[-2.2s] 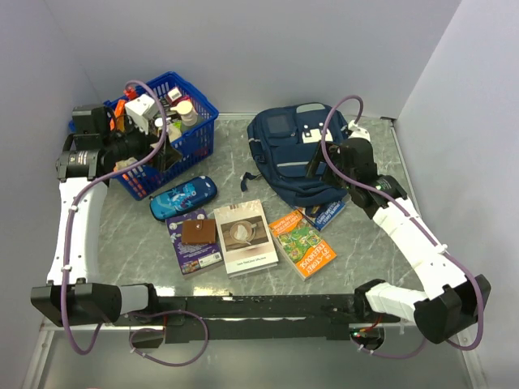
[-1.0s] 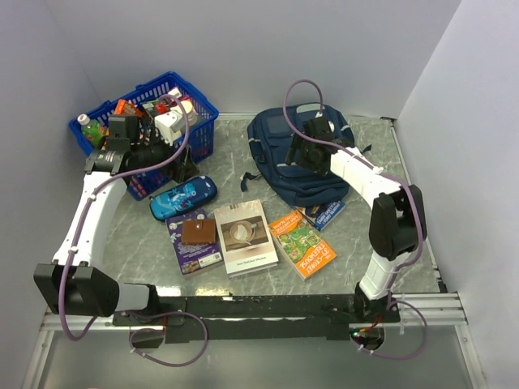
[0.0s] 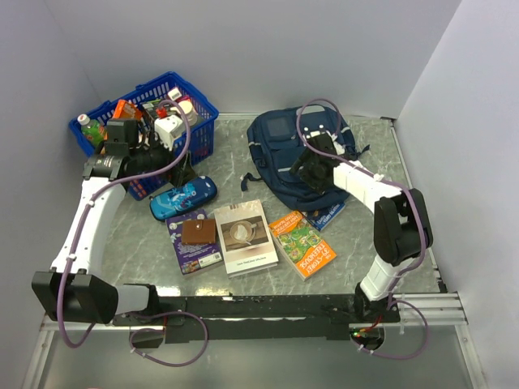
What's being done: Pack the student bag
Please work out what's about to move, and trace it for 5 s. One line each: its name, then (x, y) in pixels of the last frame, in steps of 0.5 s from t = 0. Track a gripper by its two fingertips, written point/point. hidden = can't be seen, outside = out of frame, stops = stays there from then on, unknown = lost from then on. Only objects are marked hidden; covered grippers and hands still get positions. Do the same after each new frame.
navy blue backpack: (300, 157) (293, 155) (286, 153) (275, 164) (265, 186) (259, 200) (259, 200) (258, 198) (256, 196) stops
blue patterned pencil case: (183, 198) (183, 198) (183, 198) (181, 198) (177, 200) (174, 202) stops
robot's left gripper: (178, 160)/(197, 175) (178, 163)/(197, 178) (177, 162)/(196, 178) (180, 163)/(198, 182) (208, 179)/(220, 201) (253, 194)/(259, 221) (275, 204)/(281, 231) (273, 219)/(273, 220) stops
robot's right gripper: (293, 175)/(310, 188) (302, 179)/(305, 182) (297, 157)/(297, 157) (268, 175)/(268, 175) (255, 207)/(278, 210) (316, 185)/(331, 194) (319, 189)/(332, 198) (312, 190)/(322, 197) (298, 187)/(306, 191) (304, 192)/(304, 193) (309, 198)/(309, 198)

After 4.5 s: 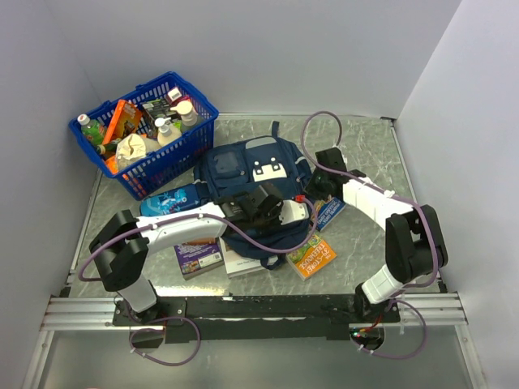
robot's left gripper: (270, 219)/(270, 219) (270, 219)/(270, 219) (268, 220)/(268, 220) (262, 229)/(262, 229) stops
robot's right gripper: (305, 193)/(305, 193) (310, 198)/(310, 198) (300, 194)/(308, 199) (291, 194)/(295, 197) (294, 206)/(294, 206) (303, 211)/(303, 211) (296, 208)/(302, 211) (293, 207)/(293, 207) (297, 216)/(297, 216) (296, 205)/(307, 210) (294, 206)/(304, 212)

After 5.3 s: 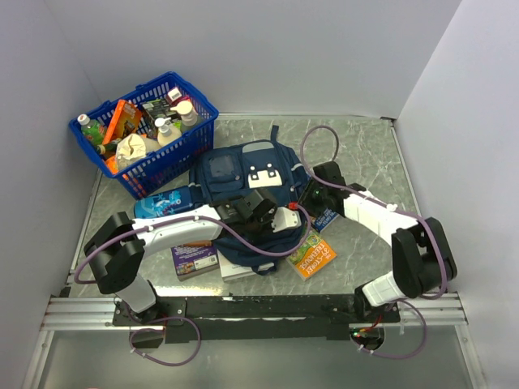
navy blue backpack: (250, 200) (252, 201) (261, 199) (265, 202) (265, 203) (265, 205) (269, 211) (269, 210) (270, 212) stops
white book with coffee cup cover: (241, 241) (241, 242) (242, 242) (242, 242) (243, 244) (244, 247) (249, 259) stops
blue paperback book: (308, 202) (308, 202) (310, 206) (314, 209) (314, 209) (316, 209) (318, 210) (321, 211) (321, 211) hidden hidden
robot's left gripper: (262, 230)/(262, 230) (266, 226)/(266, 226) (273, 211)/(278, 219) (232, 175)/(249, 192) (234, 188)/(244, 204) (239, 201)/(239, 201) (244, 210)/(244, 210) (246, 209)/(246, 209) (254, 208)/(254, 208) (261, 207)/(261, 207) (253, 204)/(264, 214)
robot's right gripper: (294, 206)/(302, 211) (303, 206)/(303, 206) (311, 210)/(311, 210) (315, 215)/(315, 215) (315, 214)/(315, 214) (317, 213)/(317, 213) (321, 218)/(321, 218) (318, 201)/(318, 201) (312, 214)/(312, 214) (283, 235)/(283, 235) (278, 229)/(279, 229)

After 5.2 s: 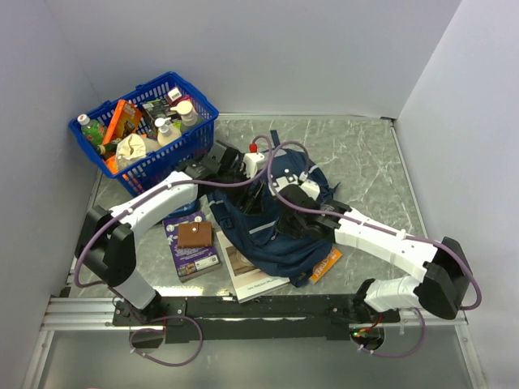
navy blue backpack: (273, 213) (267, 212) (267, 210) (266, 209) (265, 203) (264, 195) stops
robot's left gripper: (252, 202)/(263, 214) (277, 192)/(287, 203) (280, 214)/(290, 228) (284, 218)/(290, 238) (285, 218)/(286, 219) (284, 205)/(284, 206) stops
robot's right gripper: (276, 228)/(277, 229) (263, 230)/(273, 231) (292, 231)/(300, 232) (297, 228)/(309, 229) (293, 228)/(302, 228) (266, 245)/(280, 238) (219, 253)/(231, 237) (200, 264)/(207, 239) (196, 252)/(202, 227) (194, 256)/(198, 231) (195, 255)/(199, 230)

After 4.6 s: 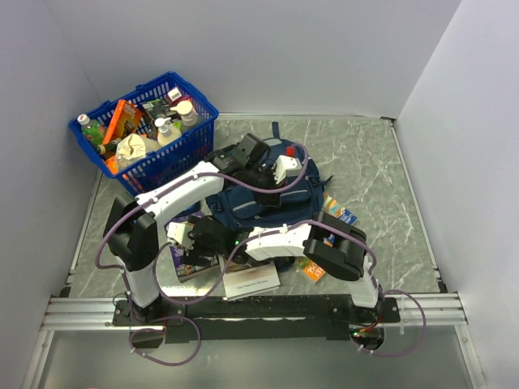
brown leather wallet: hidden hidden hidden (195, 234) (194, 234) (195, 234) (197, 244) (215, 236) (255, 223) (291, 215) (295, 208)
white book with coffee cup cover: (246, 260) (246, 260) (246, 260) (246, 260) (246, 260) (246, 261) (253, 266) stops
robot's left gripper: (280, 206)/(281, 206) (280, 205)/(280, 206) (277, 194)/(277, 194) (276, 192)/(276, 192) (274, 191)/(274, 192) (274, 192)/(274, 193) (274, 191)/(275, 191) (275, 192)/(275, 193) (275, 194)/(275, 195) stops
robot's right gripper: (194, 256)/(199, 230) (195, 255)/(200, 230) (203, 257)/(208, 231) (196, 242)/(206, 217) (199, 246)/(209, 223) (200, 239)/(204, 229) (207, 248)/(208, 246) (213, 239)/(214, 236) (268, 235)/(270, 234) (302, 229)/(305, 228) (302, 220)/(305, 220)

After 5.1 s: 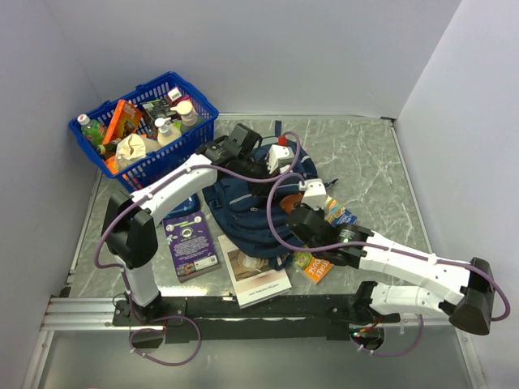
brown leather wallet: (294, 206) (291, 219) (289, 220) (290, 220) (287, 215) (284, 207) hidden (280, 203) hidden hidden hidden
robot's left gripper: (277, 197)/(277, 197) (279, 202)/(279, 203) (278, 203)/(278, 203) (278, 203)/(278, 203) (278, 203)/(278, 203) (278, 203)/(278, 203) (278, 203)/(278, 203) (278, 203)/(278, 204) (257, 179)/(261, 197) (239, 205)/(241, 222) (243, 210)/(244, 228)
robot's right gripper: (298, 220)/(302, 219) (277, 208)/(301, 207) (298, 213)/(305, 214) (305, 249)/(305, 249) (296, 235)/(296, 235) (290, 213)/(290, 213) (282, 201)/(282, 201) (290, 210)/(290, 210) (272, 217)/(281, 214) (262, 228)/(271, 222) (261, 222)/(270, 216)

